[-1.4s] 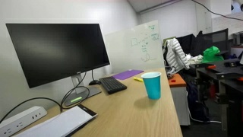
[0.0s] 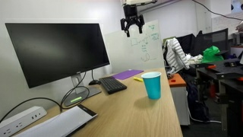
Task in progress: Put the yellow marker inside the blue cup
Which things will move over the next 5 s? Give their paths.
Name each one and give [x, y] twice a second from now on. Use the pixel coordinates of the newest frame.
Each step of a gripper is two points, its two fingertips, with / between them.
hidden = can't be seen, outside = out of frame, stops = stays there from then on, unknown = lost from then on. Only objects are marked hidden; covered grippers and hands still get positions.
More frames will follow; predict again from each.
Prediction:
gripper: [140, 34]/[129, 37] [139, 35]/[127, 39] [139, 37]/[128, 41] [143, 50]/[133, 54] [138, 64]/[129, 67] [140, 70]/[131, 73] [141, 74]/[133, 77] [140, 77]/[135, 79] [137, 78]/[136, 78] [135, 76]/[135, 76] [138, 76]/[134, 77]

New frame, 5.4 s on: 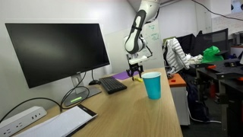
yellow marker: [138, 80] [135, 78] [128, 73] [123, 65] [122, 57] [129, 55] [139, 56] [145, 59] hidden hidden hidden
gripper: [141, 78]/[134, 80] [137, 79]/[135, 80] [126, 72]/[124, 72] [123, 64]/[121, 64] [121, 53]/[119, 54] [128, 50]/[125, 51] [140, 49]/[137, 49] [145, 52]/[141, 53] [151, 57]/[147, 58] [150, 68]/[146, 69] [148, 74]/[144, 74]

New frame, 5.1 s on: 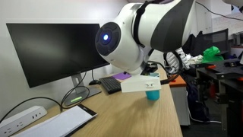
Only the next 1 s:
gripper: [149, 74]/[144, 74] [153, 65]/[139, 68] [148, 49]/[133, 56]

